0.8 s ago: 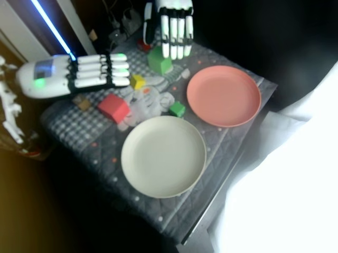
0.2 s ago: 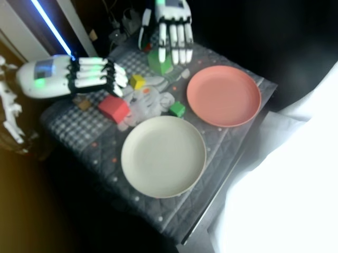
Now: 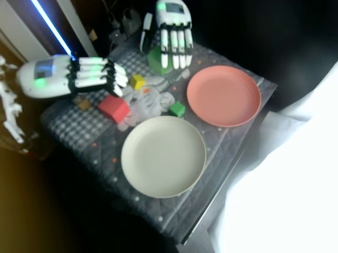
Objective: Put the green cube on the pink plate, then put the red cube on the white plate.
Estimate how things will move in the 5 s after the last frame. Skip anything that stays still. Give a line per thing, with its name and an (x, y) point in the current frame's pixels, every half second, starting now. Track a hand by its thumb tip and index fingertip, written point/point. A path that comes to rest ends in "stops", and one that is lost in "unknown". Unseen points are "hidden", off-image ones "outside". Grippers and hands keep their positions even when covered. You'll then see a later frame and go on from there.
large green cube: (160, 60) (160, 60) (166, 57) (181, 64) (199, 73) (212, 82) (208, 88) (206, 91) stops
left robot hand: (101, 64)/(126, 73) (101, 64)/(125, 73) (101, 64)/(125, 74) (102, 65)/(125, 74) (103, 66)/(125, 74) (104, 67)/(126, 74) (106, 67)/(129, 72) (111, 79)/(133, 79) (116, 92)/(133, 92) (117, 94)/(132, 96) (117, 92)/(132, 95)
right robot hand: (143, 52)/(165, 67) (145, 55)/(167, 73) (154, 52)/(169, 67) (169, 60)/(185, 74) (186, 71)/(205, 84) (196, 77)/(221, 88) (177, 63)/(224, 72) (166, 44)/(217, 45) (165, 36)/(210, 29) (166, 36)/(208, 27) (166, 35)/(208, 26)

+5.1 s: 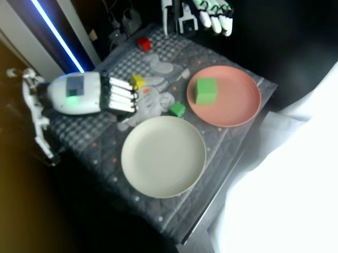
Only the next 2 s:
large red cube: hidden hidden (156, 142) (158, 150) (158, 151)
left robot hand: (117, 92)/(132, 95) (138, 109)/(153, 112) (153, 125)/(170, 129) (159, 123)/(186, 125) (148, 101)/(178, 101)
right robot hand: (166, 35)/(208, 26) (163, 30)/(203, 18) (161, 27)/(200, 14) (161, 26)/(200, 17) (169, 21)/(208, 8)

